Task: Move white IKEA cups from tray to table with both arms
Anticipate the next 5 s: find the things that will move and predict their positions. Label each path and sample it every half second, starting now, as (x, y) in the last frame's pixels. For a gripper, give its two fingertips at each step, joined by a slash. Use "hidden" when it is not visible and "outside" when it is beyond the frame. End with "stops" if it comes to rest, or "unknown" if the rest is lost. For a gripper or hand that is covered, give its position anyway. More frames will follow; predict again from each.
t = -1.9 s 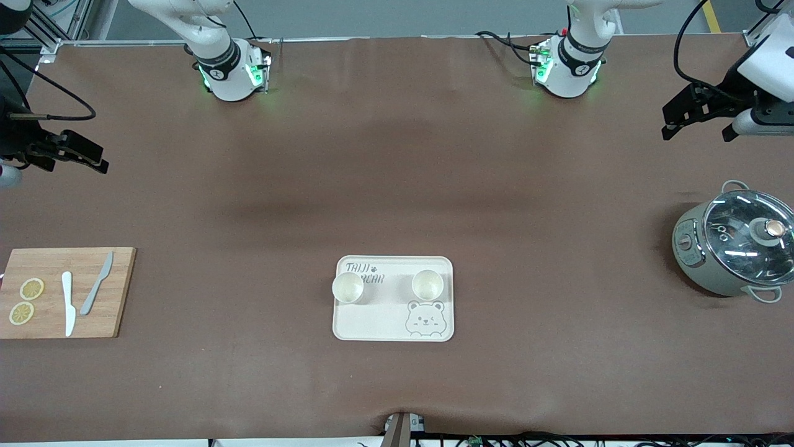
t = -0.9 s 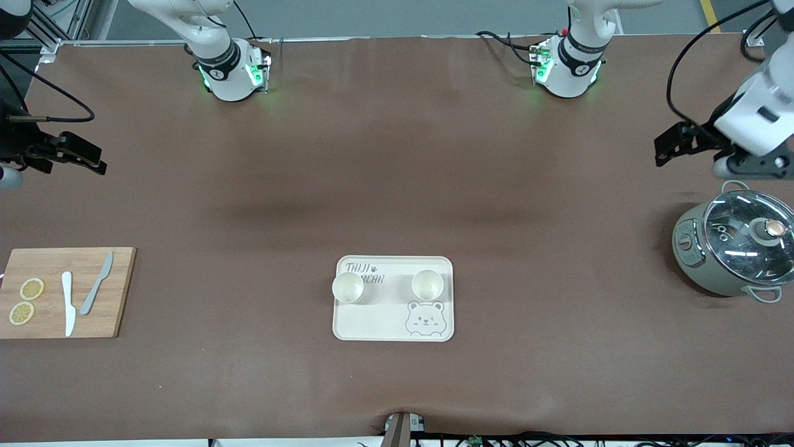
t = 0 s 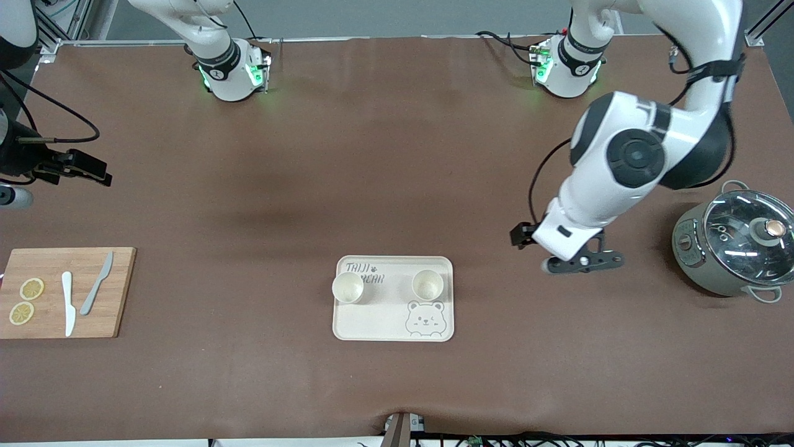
white cup: (427, 286) (427, 286) (427, 286) (427, 286) (442, 291) (488, 297) (549, 279) (567, 262) (578, 250) stops
white cup: (349, 288) (349, 288) (349, 288) (349, 288) (349, 288) (349, 288) (349, 288) (349, 288) (349, 288) (332, 280) (283, 261)
robot's left gripper: (520, 246)/(562, 242) (462, 268)/(497, 259) (428, 287)/(453, 278) (430, 284)/(440, 280) (438, 291)/(439, 291) (506, 295)/(507, 294) (556, 275)/(557, 274) (580, 256)/(581, 255) (589, 243)/(590, 243) (586, 249)/(597, 239) (614, 248)/(646, 228)
robot's right gripper: (61, 180)/(109, 181) (67, 185)/(113, 187) (76, 189)/(121, 191) (109, 201)/(145, 204) (169, 211)/(202, 219) (222, 221)/(254, 232) (270, 246)/(299, 262) (310, 262)/(335, 280) (330, 268)/(344, 279) (346, 276)/(347, 277) (316, 270)/(317, 271)

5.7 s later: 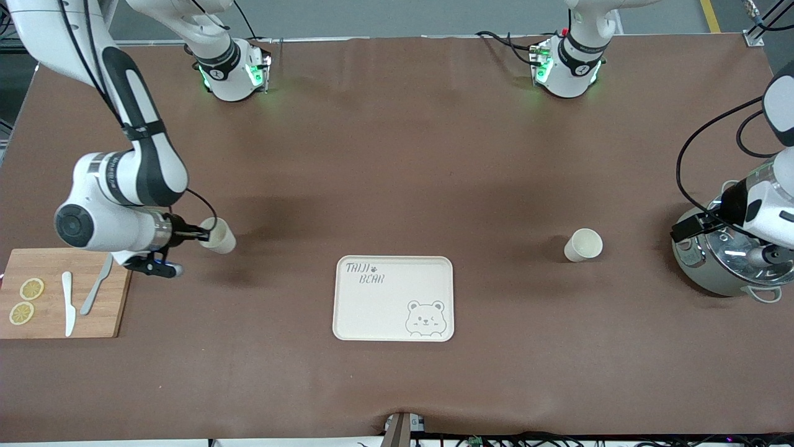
white cup: (217, 236) (183, 224) (188, 218) stops
robot's left gripper: (675, 238)/(717, 225) (697, 226)/(743, 214) (705, 222)/(755, 213) (713, 214)/(764, 205) (707, 195)/(759, 188) (694, 162)/(749, 160) (694, 148)/(750, 147) (690, 149)/(745, 149) (687, 152)/(743, 152) (695, 147)/(752, 146) (703, 140)/(760, 139)
robot's right gripper: (205, 232)/(207, 232) (170, 222)/(171, 222) (176, 216)/(178, 216) (170, 220)/(188, 219) (138, 220)/(170, 218) (82, 232)/(122, 230) (57, 205)/(102, 212) (45, 145)/(93, 152) stops

